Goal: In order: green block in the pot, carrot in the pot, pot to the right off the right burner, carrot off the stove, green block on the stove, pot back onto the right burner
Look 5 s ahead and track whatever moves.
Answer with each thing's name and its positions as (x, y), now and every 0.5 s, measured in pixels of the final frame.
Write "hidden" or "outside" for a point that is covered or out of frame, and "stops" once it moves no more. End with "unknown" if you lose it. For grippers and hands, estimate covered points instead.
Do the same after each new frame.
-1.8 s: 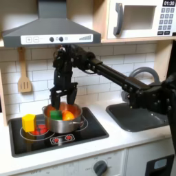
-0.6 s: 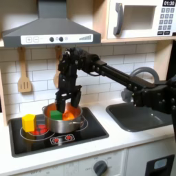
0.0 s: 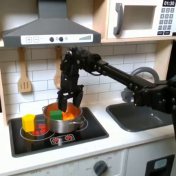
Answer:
silver pot: (63, 118) (63, 118) (63, 118) (63, 118) (63, 118) (63, 118) (63, 118) (63, 118) (65, 118) (70, 119) (77, 118)
orange toy carrot: (68, 118) (68, 118) (68, 118) (68, 118) (68, 118) (68, 118) (68, 118) (68, 118) (70, 118) (75, 119) (82, 118)
green block: (56, 117) (56, 117) (56, 117) (56, 117) (56, 117) (56, 117) (56, 117) (56, 117) (58, 118) (62, 119) (69, 119)
gripper: (70, 106) (70, 106) (72, 106) (71, 104) (76, 105) (80, 106) (81, 108) (82, 112) (83, 112) (86, 112) (94, 111)

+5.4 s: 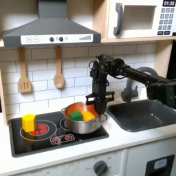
silver pot: (84, 118) (90, 118) (94, 119) (98, 119) (99, 119) (100, 119) stops
orange toy carrot: (89, 118) (94, 118) (98, 119) (102, 119) (103, 119) (104, 119) (104, 119) (104, 119) (104, 119) (105, 119) (106, 120)
green block: (76, 118) (82, 118) (86, 119) (90, 119) (91, 119) (92, 119) stops
gripper: (100, 111) (106, 111) (110, 113) (114, 114) (117, 114) (117, 110) (113, 101) (107, 100) (105, 103) (105, 112) (106, 118)

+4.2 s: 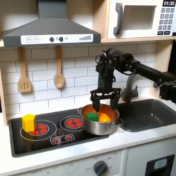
orange toy carrot: (104, 119) (105, 119) (106, 120) (107, 119) (106, 118) (105, 115) (102, 111) (99, 107) (94, 102) (89, 97) (82, 98)
gripper: (105, 106) (106, 115) (107, 120) (108, 123) (108, 121) (107, 110) (103, 99) (100, 94) (97, 88) (90, 84) (83, 82)

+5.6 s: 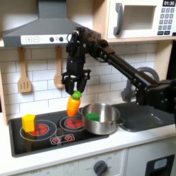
orange toy carrot: (74, 104) (69, 111) (81, 128) hidden hidden hidden hidden hidden hidden hidden hidden
gripper: (75, 89) (70, 99) (69, 101) (69, 102) (68, 101) (61, 102) (55, 102) (47, 103) (43, 108) (56, 104) (71, 100)

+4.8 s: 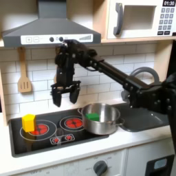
gripper: (65, 101) (80, 99) (92, 100) (106, 99) (107, 99) (105, 100) (104, 105) (103, 105) (95, 106) (93, 114) (96, 114)

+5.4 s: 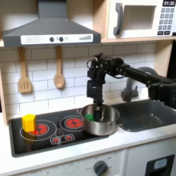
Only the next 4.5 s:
green block: (92, 120) (92, 120) (92, 120) (93, 121) (96, 117) (95, 104) (93, 93) (81, 94) (73, 101) (67, 110)
gripper: (98, 113) (96, 115) (94, 118) (94, 122) (97, 118) (97, 105) (95, 93) (84, 93) (75, 100) (70, 108)

